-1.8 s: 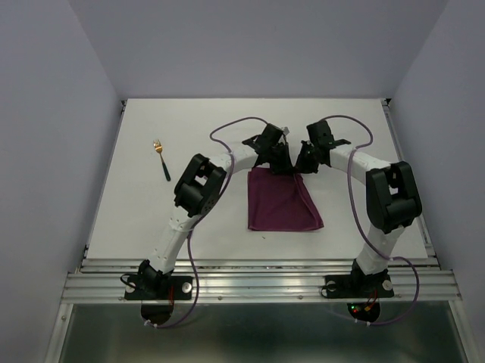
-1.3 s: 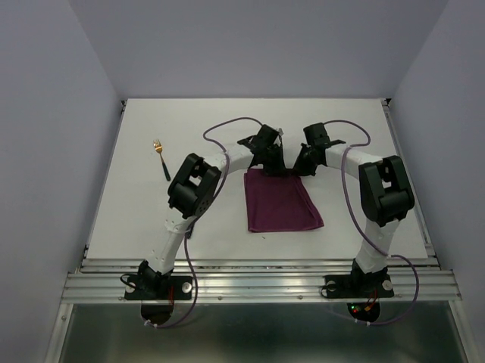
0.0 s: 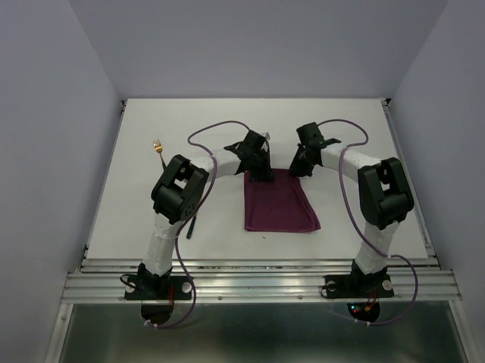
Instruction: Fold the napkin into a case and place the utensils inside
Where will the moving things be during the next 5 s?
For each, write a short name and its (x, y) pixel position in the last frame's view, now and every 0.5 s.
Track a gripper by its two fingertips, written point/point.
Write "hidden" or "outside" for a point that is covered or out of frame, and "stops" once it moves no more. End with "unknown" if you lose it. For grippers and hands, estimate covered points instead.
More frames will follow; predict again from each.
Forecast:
purple cloth napkin: (277, 202) (281, 201) (281, 202) (279, 202) (277, 202) (276, 203) (276, 203) (276, 204) (282, 206) (287, 207) (288, 206)
robot's left gripper: (272, 180)/(272, 180) (272, 180)/(272, 180) (272, 180)/(272, 180) (269, 180)/(269, 180) (256, 175)/(256, 175) (258, 179)/(260, 179) (275, 200)/(285, 201) (279, 206)/(290, 207) (273, 205)/(286, 206) (287, 202)/(304, 204) (286, 208)/(302, 211)
robot's right gripper: (292, 174)/(292, 174) (288, 166)/(288, 166) (282, 170)/(282, 170) (284, 170)/(284, 170) (289, 173)/(289, 173) (294, 178)/(294, 178) (294, 178)/(294, 178) (294, 179)/(294, 179) (307, 182)/(307, 182) stops

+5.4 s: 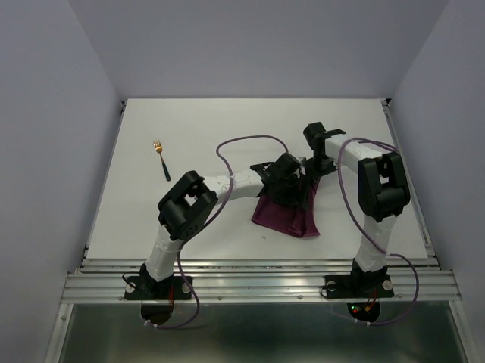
robot's left gripper: (291, 206)/(307, 209) (298, 207)/(310, 209) (304, 208)/(304, 208) (303, 210)/(303, 210) (304, 211)/(304, 211) (303, 212)/(303, 212) (304, 211)/(304, 211) (303, 212)/(303, 212) (303, 213)/(303, 213) (303, 213)/(303, 213) (295, 209)/(305, 211)
robot's right gripper: (311, 181)/(311, 181) (312, 180)/(312, 180) (313, 181)/(313, 181) (315, 177)/(321, 184) (312, 174)/(321, 183) (312, 176)/(324, 188) (310, 175)/(329, 190) (312, 199)/(320, 204) (310, 199)/(314, 201) (306, 199)/(309, 201) (307, 202)/(308, 203)

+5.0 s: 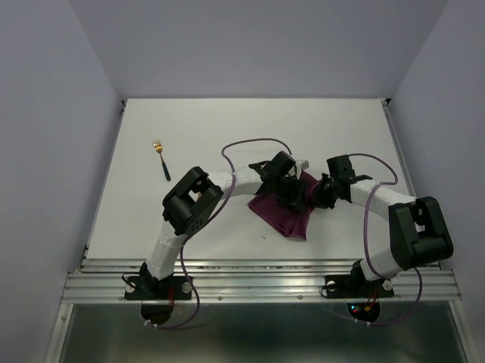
purple cloth napkin: (288, 201) (288, 201) (287, 200) (288, 200) (288, 200) (288, 199) (289, 198) (289, 197) (291, 197) (296, 197) (300, 200)
robot's left gripper: (296, 209)/(305, 211) (289, 205)/(289, 205) (273, 205)/(273, 205) (274, 206)/(274, 206) (274, 206)/(274, 206) (275, 206)/(275, 206) (277, 207)/(277, 207) (277, 207)/(277, 207) (276, 208)/(276, 208) (274, 207)/(274, 207) (276, 204)/(276, 204)
robot's right gripper: (307, 202)/(308, 203) (307, 200)/(308, 201) (304, 198)/(309, 201) (303, 202)/(308, 205) (301, 199)/(306, 202) (298, 195)/(303, 198) (296, 194)/(300, 198) (297, 192)/(302, 196) (296, 191)/(304, 196) (297, 190)/(307, 197) (299, 193)/(312, 200)

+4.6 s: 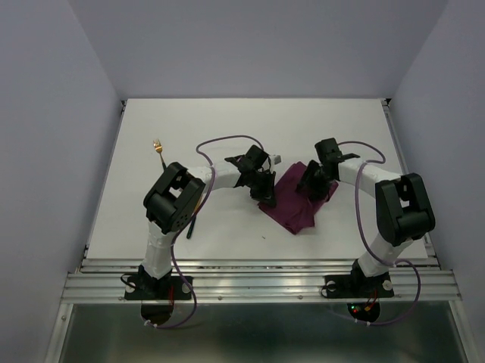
purple cloth napkin: (298, 197) (301, 200) (304, 202) (307, 204) (304, 200) (303, 200) (302, 198) (294, 188) (292, 185) stops
robot's left gripper: (275, 205)/(275, 205) (276, 204)/(276, 204) (280, 202)/(280, 202) (280, 202)/(280, 202) (278, 202)/(278, 202) (278, 202)/(278, 202) (276, 200)/(276, 200) (277, 197)/(277, 197) (285, 205)/(292, 207) (282, 203)/(299, 214) (291, 209)/(304, 223)
robot's right gripper: (298, 190)/(309, 198) (300, 194)/(313, 201) (303, 196)/(317, 203) (304, 205)/(320, 212) (301, 200)/(317, 208) (298, 196)/(313, 204) (296, 193)/(312, 203) (290, 182)/(305, 192) (288, 177)/(302, 189) stops

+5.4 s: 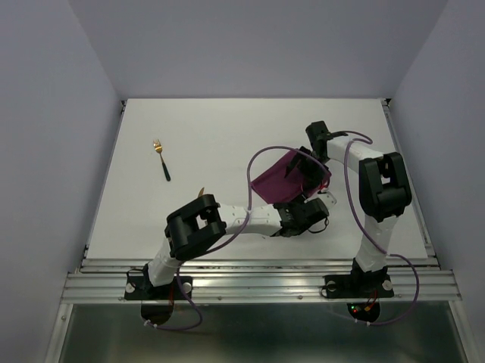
robot's left gripper: (291, 209)/(300, 220) (294, 210)/(294, 210) (282, 197)/(282, 197) (274, 207)/(289, 211) (274, 203)/(294, 207) (285, 199)/(298, 202) (285, 199)/(285, 199) (279, 197)/(279, 197) (279, 200)/(279, 200) (276, 197)/(276, 197) (275, 198)/(275, 198)
robot's right gripper: (287, 177)/(302, 189) (287, 177)/(302, 189) (287, 177)/(302, 189) (286, 177)/(302, 189) (286, 177)/(302, 189) (286, 177)/(302, 189) (286, 178)/(303, 188) (289, 176)/(307, 185) (303, 165)/(320, 174) (335, 170)/(336, 170) (329, 175)/(329, 176)

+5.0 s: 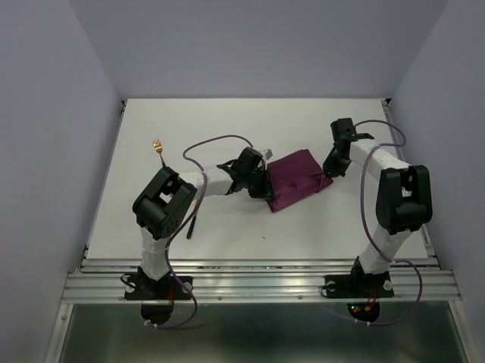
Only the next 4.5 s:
purple cloth napkin: (294, 180) (293, 180) (291, 179) (289, 178) (289, 186) (289, 193) (289, 197) (289, 198) stops
robot's left gripper: (275, 198)/(275, 198) (273, 200)/(273, 200) (262, 201)/(269, 201) (263, 163)/(263, 163) (261, 179)/(261, 179) (266, 214)/(266, 214) (280, 167)/(280, 167) (279, 180)/(279, 180) (275, 191)/(275, 191) (287, 176)/(287, 176)
robot's right gripper: (329, 175)/(329, 176) (324, 178)/(324, 178) (322, 177)/(322, 177) (322, 175)/(323, 176) (321, 175)/(322, 176) (317, 176)/(317, 176) (317, 168)/(319, 169) (311, 165)/(319, 168) (302, 167)/(314, 170) (304, 173)/(311, 174)

